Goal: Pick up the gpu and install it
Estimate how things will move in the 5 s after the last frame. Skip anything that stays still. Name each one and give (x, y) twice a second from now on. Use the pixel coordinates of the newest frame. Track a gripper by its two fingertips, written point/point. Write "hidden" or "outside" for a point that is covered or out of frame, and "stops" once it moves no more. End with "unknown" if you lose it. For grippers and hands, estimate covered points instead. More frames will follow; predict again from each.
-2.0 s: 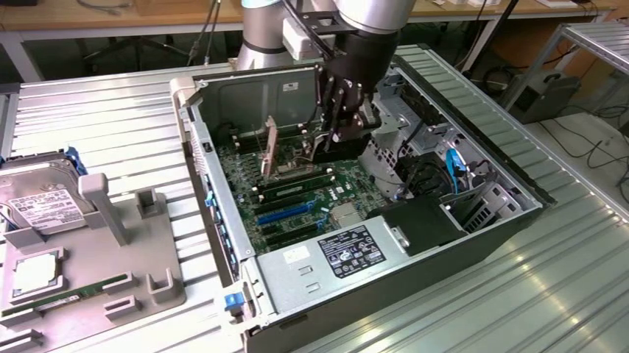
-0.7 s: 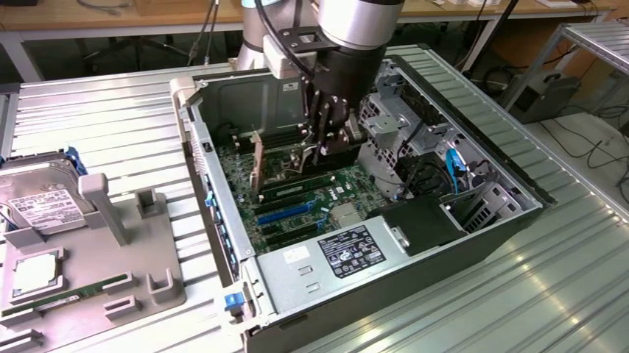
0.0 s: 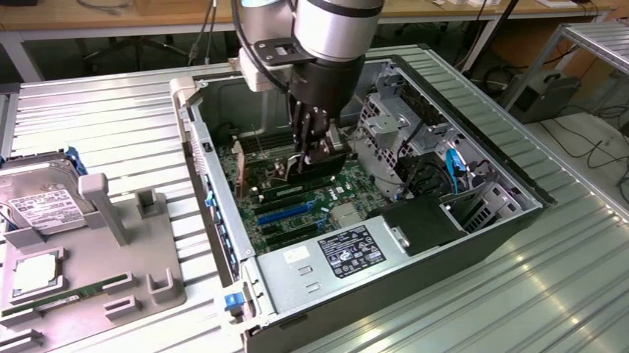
graphics card with metal bracket: (293, 169) (289, 174) (286, 179) (285, 182) (285, 184) (284, 186) (284, 188) stops
gripper: (300, 160)/(305, 169) (295, 165)/(300, 174) (294, 169)/(298, 178) (294, 175)/(298, 183) (294, 180)/(298, 189) stops

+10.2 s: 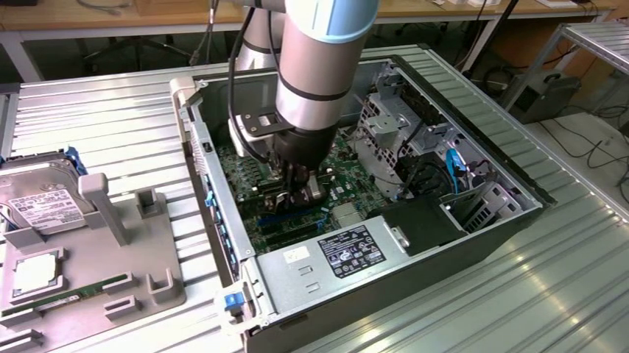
gripper: (288, 196)/(292, 204) (288, 198)/(292, 206) (288, 198)/(292, 206) (288, 198)/(292, 206) (288, 198)/(292, 207) (287, 196)/(293, 208) (287, 195)/(293, 208) (288, 189)/(294, 202) (289, 183)/(295, 195) (290, 187)/(292, 191) (291, 188)/(291, 189)

